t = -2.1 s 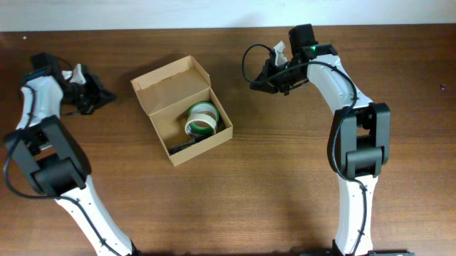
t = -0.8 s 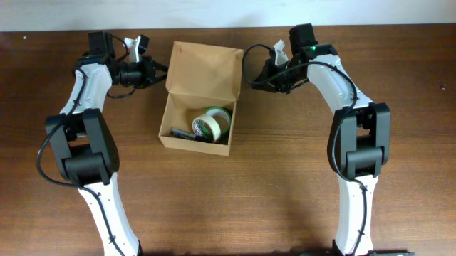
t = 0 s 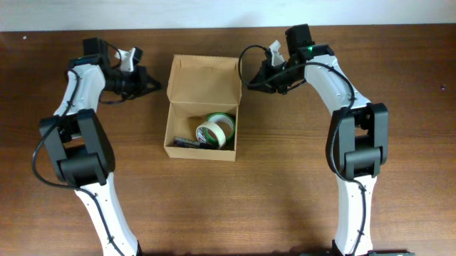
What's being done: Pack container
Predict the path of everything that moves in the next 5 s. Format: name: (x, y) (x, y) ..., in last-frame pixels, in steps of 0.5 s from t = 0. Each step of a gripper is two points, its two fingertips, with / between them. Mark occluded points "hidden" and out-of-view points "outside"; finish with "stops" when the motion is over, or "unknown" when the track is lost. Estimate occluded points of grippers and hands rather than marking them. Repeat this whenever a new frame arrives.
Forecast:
cardboard box: (203, 110) (202, 110) (202, 109) (202, 109) (205, 112) (205, 113) (206, 117) (206, 123) stops
robot's left gripper: (160, 86)/(160, 86) (160, 91)/(160, 91) (181, 87)/(181, 87) (183, 63)/(183, 63) (191, 72)/(191, 72) (181, 78)/(181, 78) (177, 87)/(177, 87) (171, 96)/(171, 96) (168, 92)/(168, 92) (167, 78)/(167, 78) (169, 90)/(169, 90)
robot's right gripper: (250, 86)/(250, 86) (255, 90)/(255, 90) (229, 86)/(229, 86) (225, 79)/(225, 79) (232, 75)/(232, 75) (238, 78)/(238, 78) (244, 90)/(244, 90) (251, 102)/(251, 102) (252, 88)/(252, 88) (241, 80)/(241, 80) (242, 117)/(242, 117)

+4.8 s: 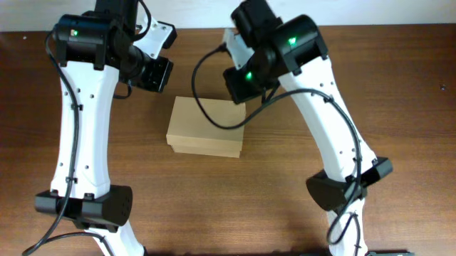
robot's left gripper: (165, 82)/(165, 82) (179, 111)/(179, 111) (183, 123)/(183, 123) (183, 122)/(183, 122) (183, 121)/(183, 121) (183, 121)/(183, 121) (171, 86)/(176, 87) (95, 54)/(118, 54) (77, 56)/(116, 55) stops
robot's right gripper: (235, 97)/(235, 97) (244, 127)/(244, 127) (246, 141)/(246, 141) (244, 136)/(244, 136) (234, 125)/(234, 125) (233, 136)/(233, 136) (264, 84)/(264, 84) (333, 64)/(338, 65) (318, 62)/(356, 68) (318, 62)/(356, 68) (329, 31)/(371, 37)

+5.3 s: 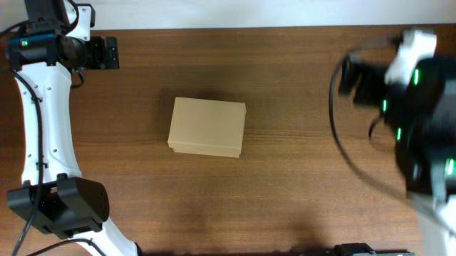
robot's left gripper: (77, 56)/(116, 55) (77, 56)/(116, 55) (77, 56)/(116, 55) (77, 56)/(116, 55) (77, 56)/(116, 55) (76, 56)/(116, 54) (36, 59)/(100, 63) (59, 130)/(119, 129) (100, 147)/(146, 148) (115, 157)/(155, 159) (115, 157)/(155, 159)
robot's right gripper: (344, 65)/(390, 71) (341, 148)/(381, 154) (333, 158)/(368, 165) (327, 161)/(361, 167) stops

